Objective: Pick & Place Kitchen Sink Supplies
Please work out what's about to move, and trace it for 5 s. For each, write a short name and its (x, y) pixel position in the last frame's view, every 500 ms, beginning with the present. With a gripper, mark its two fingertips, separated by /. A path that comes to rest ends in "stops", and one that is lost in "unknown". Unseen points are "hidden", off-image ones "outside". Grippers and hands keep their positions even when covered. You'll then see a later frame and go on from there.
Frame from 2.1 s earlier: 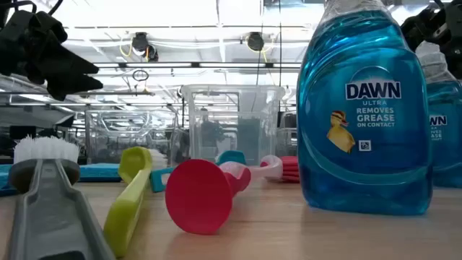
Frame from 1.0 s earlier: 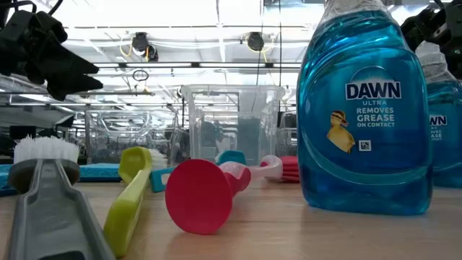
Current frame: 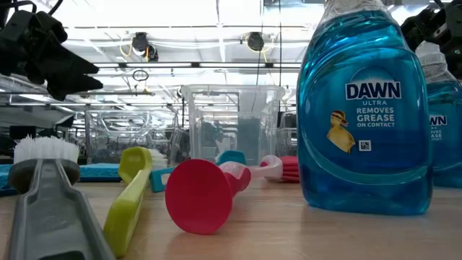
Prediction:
robot's right gripper: (363, 60)/(356, 70) (363, 47)/(356, 61) (373, 4)/(363, 20) outside/(343, 9) outside/(408, 21) outside/(448, 22) (446, 1)/(445, 23) outside/(419, 28) (421, 19)/(412, 59) (402, 42)/(398, 66) (424, 41)/(409, 65)

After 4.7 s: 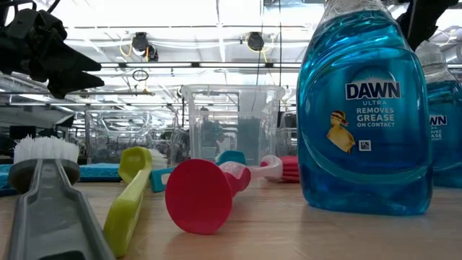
blue Dawn dish soap bottle: (437, 121) (437, 121) (437, 121) (437, 121) (437, 121) (437, 121) (439, 120) (441, 113) (435, 67) hidden (334, 0)
robot's right gripper: (418, 40)/(408, 64) (429, 51)/(412, 75) (435, 75)/(418, 96) (432, 73)/(417, 95) (430, 73)/(417, 97) (431, 106)/(426, 127) (429, 110)/(427, 123) (430, 108)/(428, 119) (423, 51)/(422, 72) outside outside

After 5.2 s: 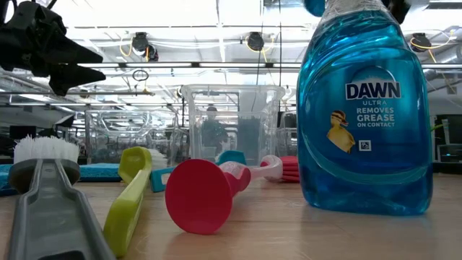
blue Dawn dish soap bottle: (334, 0) (336, 25) (333, 49) (336, 64) hidden hidden hidden hidden hidden hidden hidden
robot's right gripper: outside (339, 5)/(344, 15) (325, 33)/(330, 40) (324, 61)/(332, 67) (312, 78)/(320, 83) (314, 104)/(323, 107) (310, 119)/(319, 120) (314, 133)/(324, 134) (311, 132)/(320, 133) (311, 132)/(323, 133) (308, 123)/(323, 124)

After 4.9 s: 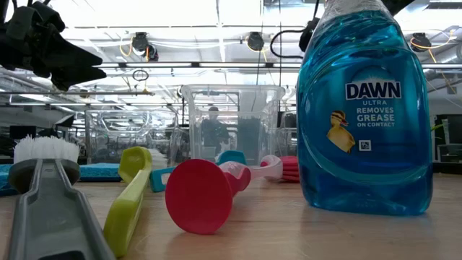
robot's right gripper: (309, 127)/(323, 127) (309, 98)/(325, 103) (316, 48)/(323, 68) (341, 46)/(349, 70) (350, 51)/(359, 75) (382, 37)/(386, 69) (444, 4)/(438, 46) outside outside outside outside

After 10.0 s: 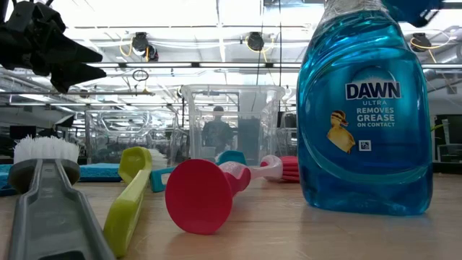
blue Dawn dish soap bottle: (415, 1) (335, 29) (329, 54) hidden hidden (312, 124) (305, 129) (301, 131) (294, 133) (289, 134) (289, 134)
robot's right gripper: outside (345, 4)/(345, 19) (328, 28)/(334, 39) (326, 65)/(334, 72) (322, 93)/(330, 97) (305, 109)/(315, 112) (288, 122)/(300, 126) (287, 126)/(299, 129) (285, 124)/(300, 129) (278, 120)/(297, 127) (279, 87)/(295, 97)

